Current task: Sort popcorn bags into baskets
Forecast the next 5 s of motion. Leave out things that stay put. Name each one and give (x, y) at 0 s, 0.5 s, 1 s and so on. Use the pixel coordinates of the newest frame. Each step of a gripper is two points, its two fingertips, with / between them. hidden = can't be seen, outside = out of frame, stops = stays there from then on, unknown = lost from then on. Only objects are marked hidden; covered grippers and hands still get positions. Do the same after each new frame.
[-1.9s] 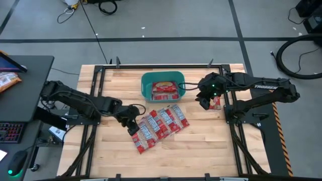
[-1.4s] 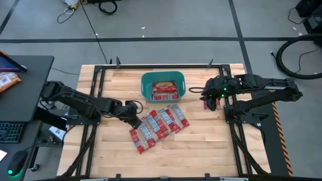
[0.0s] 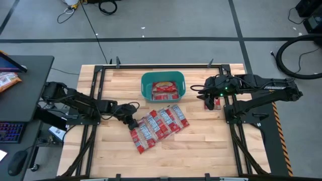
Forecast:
red popcorn bag: (142, 138) (143, 140) (145, 141) (152, 130) (159, 107) (166, 83) (164, 89) stops
robot's left gripper: (137, 124)/(139, 127) (138, 129)/(140, 131) (139, 133)/(139, 133) (152, 121)/(152, 121) (157, 82)/(157, 82) (159, 81)/(160, 81) (158, 79)/(161, 79) (163, 97)/(164, 101) (141, 122)/(144, 125) (140, 122)/(142, 124) (141, 116)/(144, 118)

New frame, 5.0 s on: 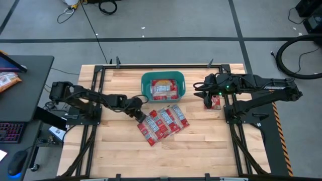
red popcorn bag: (150, 131) (150, 131) (150, 135) (151, 139) (156, 136) (159, 134) (155, 138) (153, 140) stops
robot's left gripper: (141, 116)/(144, 118) (140, 120)/(142, 122) (142, 122)/(144, 124) (143, 126)/(143, 126) (155, 121)/(155, 121) (162, 110)/(162, 110) (158, 122)/(158, 123) (148, 131)/(148, 136) (148, 134)/(147, 139) (147, 134)/(146, 139) (146, 138)/(146, 138)
robot's right gripper: (194, 94)/(195, 90) (194, 94)/(195, 90) (194, 94)/(195, 90) (194, 94)/(195, 90) (193, 94)/(195, 90) (181, 110)/(182, 106) (178, 117)/(178, 113) (172, 117)/(173, 114) (172, 130)/(174, 127) (172, 135)/(174, 133) (172, 136)/(173, 133)

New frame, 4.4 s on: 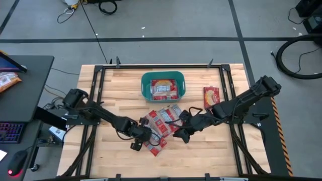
red popcorn bag: (153, 140) (155, 141) (156, 138) (162, 122) (166, 99) (163, 86) stops
robot's left gripper: (147, 134)/(146, 139) (146, 137)/(146, 138) (148, 135)/(148, 135) (157, 118)/(157, 118) (158, 91)/(158, 91) (157, 85)/(157, 85) (158, 87)/(161, 90) (163, 108)/(163, 111) (151, 125)/(152, 128) (150, 125)/(151, 129) (144, 128)/(145, 132)
robot's right gripper: (173, 136)/(175, 133) (172, 136)/(173, 133) (171, 135)/(173, 132) (174, 132)/(175, 129) (181, 117)/(181, 115) (185, 111)/(186, 108) (184, 108)/(185, 105) (180, 107)/(182, 104) (177, 119)/(179, 117) (182, 124)/(185, 121) (181, 130)/(183, 127)

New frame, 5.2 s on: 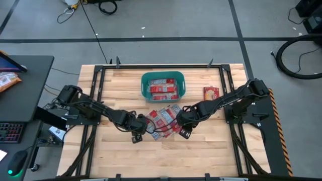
robot's left gripper: (139, 127)/(140, 131) (138, 123)/(139, 127) (142, 118)/(144, 121) (148, 109)/(150, 112) (148, 114)/(151, 118) (149, 122)/(152, 126) (160, 124)/(159, 129) (157, 124)/(155, 128) (156, 127)/(156, 127) (157, 121)/(157, 121) (151, 121)/(151, 123)
robot's right gripper: (185, 131)/(187, 128) (188, 135)/(190, 131) (190, 130)/(192, 126) (191, 126)/(193, 123) (190, 123)/(191, 120) (186, 123)/(188, 120) (185, 124)/(187, 121) (187, 129)/(189, 126) (189, 130)/(190, 127) (193, 124)/(194, 121) (193, 122)/(194, 119)

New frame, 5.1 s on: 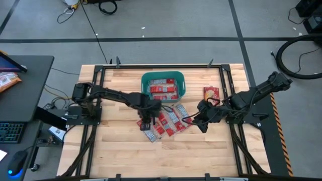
red popcorn bag: (151, 127) (151, 127) (151, 127) (152, 128) (153, 130) (155, 134) (158, 136) stops
robot's left gripper: (149, 122)/(149, 124) (144, 116)/(145, 118) (141, 117)/(144, 122) (141, 119)/(143, 123) (143, 122)/(143, 122) (145, 123)/(145, 123) (148, 125)/(148, 125) (151, 125)/(151, 125) (151, 134)/(152, 140) (151, 128)/(149, 134) (153, 132)/(150, 138)
robot's right gripper: (192, 122)/(194, 119) (192, 122)/(194, 119) (191, 122)/(193, 119) (191, 122)/(193, 119) (188, 121)/(189, 118) (171, 124)/(173, 120) (163, 129)/(164, 124) (161, 130)/(164, 123) (166, 132)/(169, 126) (169, 132)/(172, 125) (169, 134)/(171, 127)

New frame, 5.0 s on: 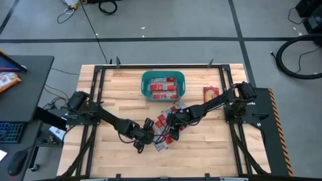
red popcorn bag: (159, 137) (161, 136) (163, 135) (164, 134) (164, 134) (165, 133) (165, 134) (164, 133) (167, 132) (166, 124) (163, 102)
robot's left gripper: (153, 132)/(150, 138) (154, 133)/(151, 138) (155, 133)/(155, 135) (155, 134)/(155, 134) (156, 134)/(156, 134) (154, 126)/(154, 126) (154, 126)/(154, 127) (153, 131)/(154, 131) (155, 128)/(155, 129) (156, 113)/(157, 114) (156, 99)/(156, 101)
robot's right gripper: (169, 134)/(171, 127) (168, 135)/(170, 129) (166, 136)/(168, 130) (171, 138)/(173, 132) (171, 142)/(172, 136) (176, 147)/(175, 140) (174, 146)/(172, 139) (173, 142)/(173, 139) (174, 139)/(173, 138) (172, 120)/(172, 120) (167, 94)/(167, 94)

